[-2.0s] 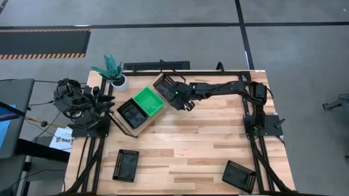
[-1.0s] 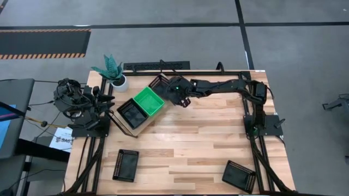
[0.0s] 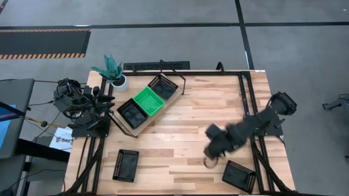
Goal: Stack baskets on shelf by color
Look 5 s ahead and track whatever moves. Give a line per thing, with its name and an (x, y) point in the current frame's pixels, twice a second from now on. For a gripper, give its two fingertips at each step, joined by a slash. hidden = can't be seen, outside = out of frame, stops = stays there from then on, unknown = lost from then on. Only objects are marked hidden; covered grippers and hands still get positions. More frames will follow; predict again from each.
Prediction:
black perforated basket: (239, 176) (239, 176) (239, 176) (238, 176) (232, 160) (191, 115) (162, 85) (165, 83) stops
robot's right gripper: (212, 142)/(216, 137) (218, 174)/(224, 173) (221, 173)/(227, 173) (219, 167)/(225, 167) (215, 162)/(216, 162) (181, 127)/(181, 127) (171, 100)/(171, 100) (174, 92)/(174, 92) (171, 90)/(171, 90) stops

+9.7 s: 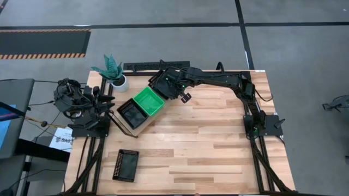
robot's right gripper: (172, 92)/(171, 91) (172, 92)/(171, 91) (172, 92)/(171, 91) (171, 93)/(168, 88) (169, 92)/(167, 87) (171, 95)/(170, 91) (166, 94)/(165, 90) (169, 96)/(169, 93) (163, 105)/(163, 101) (140, 146)/(138, 140) (124, 167)/(122, 158)

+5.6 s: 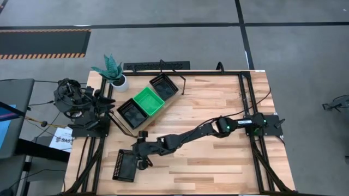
black perforated basket: (126, 166) (121, 168) (112, 174) (112, 174) (113, 174) (138, 167) (179, 155) (179, 155) (179, 155) (180, 154) (176, 137)
robot's left gripper: (116, 101)/(115, 106) (116, 101)/(115, 106) (120, 114)/(119, 119) (126, 146)/(126, 147) (116, 177)/(116, 177) (141, 164)/(141, 164) (176, 144)/(176, 144) (144, 155)/(144, 155) (120, 146)/(117, 155) (118, 139)/(115, 152) (117, 129)/(116, 141)
robot's right gripper: (131, 154)/(131, 146) (136, 156)/(137, 149) (135, 167)/(135, 161) (154, 178)/(153, 171) (169, 182)/(168, 176) (169, 183)/(168, 177) (176, 180)/(176, 174) (186, 174)/(187, 169) (177, 174)/(177, 164) (181, 170)/(181, 164) (183, 155)/(183, 155)

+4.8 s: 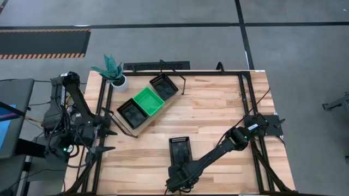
black perforated basket: (181, 152) (170, 115) (160, 80) (161, 79) (164, 81) (164, 83) (165, 84) (166, 85) (168, 86) stops
robot's left gripper: (118, 135)/(116, 148) (116, 121)/(115, 133) (116, 118)/(116, 130) (116, 117)/(116, 129) (116, 117)/(116, 129) (116, 117)/(116, 129) (116, 117)/(116, 129) (116, 117)/(116, 129) (116, 116)/(116, 128) (116, 121)/(116, 133) (118, 126)/(118, 138)
robot's right gripper: (184, 165)/(184, 165) (177, 126)/(177, 126) (167, 92)/(167, 92) (168, 90)/(168, 90) (170, 91)/(170, 91) (170, 94)/(170, 94) (171, 94)/(171, 94) (172, 95)/(170, 92) (171, 95)/(167, 87) (169, 94)/(167, 84) (163, 94)/(164, 86)

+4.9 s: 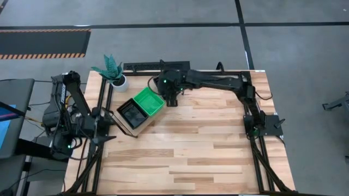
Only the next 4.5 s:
robot's left gripper: (117, 124)/(117, 136) (118, 127)/(119, 139) (118, 125)/(119, 138) (116, 108)/(116, 119) (90, 165)/(75, 174) (97, 160)/(83, 167) (110, 149)/(99, 157) (121, 146)/(111, 154) (129, 137)/(122, 147) (123, 141)/(114, 150)
robot's right gripper: (163, 96)/(163, 87) (168, 96)/(168, 91) (168, 93)/(168, 87) (200, 106)/(199, 100) (213, 111)/(213, 105) (220, 110)/(219, 105) (221, 113)/(220, 108) (222, 120)/(221, 114) (218, 115)/(218, 110) (218, 116)/(218, 111)

